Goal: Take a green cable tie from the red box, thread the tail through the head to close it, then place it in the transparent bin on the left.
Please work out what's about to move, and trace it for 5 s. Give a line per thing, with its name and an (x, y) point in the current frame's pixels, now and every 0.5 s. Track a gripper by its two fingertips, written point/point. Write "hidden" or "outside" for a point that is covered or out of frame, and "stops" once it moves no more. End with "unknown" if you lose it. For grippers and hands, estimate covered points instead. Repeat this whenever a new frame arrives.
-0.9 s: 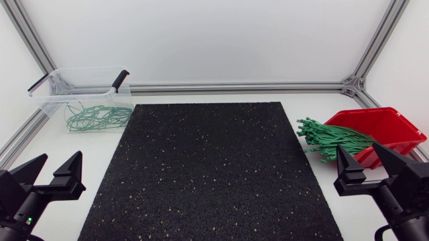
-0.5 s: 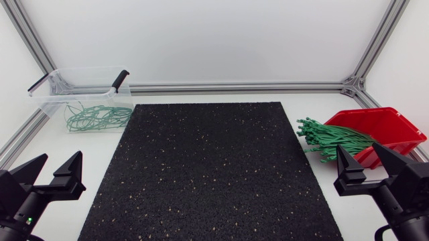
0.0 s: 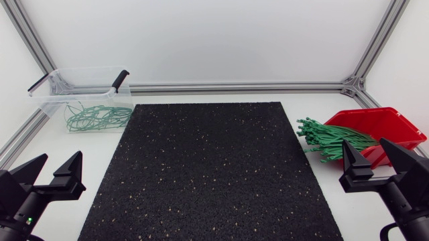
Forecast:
robot's right gripper: (340, 141)/(381, 139) (376, 102)/(425, 104) (366, 95)/(402, 97) (349, 131)/(371, 118) (356, 148)/(358, 121) (355, 166)/(346, 138) (347, 175)/(338, 149) (341, 176)/(335, 159) (341, 179)/(338, 169) (344, 183)/(339, 166) (352, 179)/(343, 154)

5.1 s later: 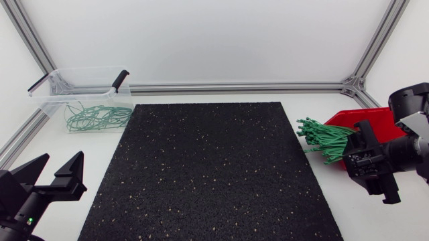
green cable tie: (351, 153) (351, 153) (351, 153) (353, 154) (353, 155) (353, 155) (353, 155) (353, 154) (357, 148) (348, 157) (338, 166)
robot's right gripper: (351, 181)/(342, 156) (345, 186)/(335, 162) (341, 184)/(332, 161) (345, 182)/(338, 164) (342, 176)/(337, 165) (342, 172)/(338, 161) (337, 169)/(336, 165) (340, 161)/(340, 161) (345, 131)/(345, 131) (348, 95)/(348, 95) (317, 132)/(317, 132)

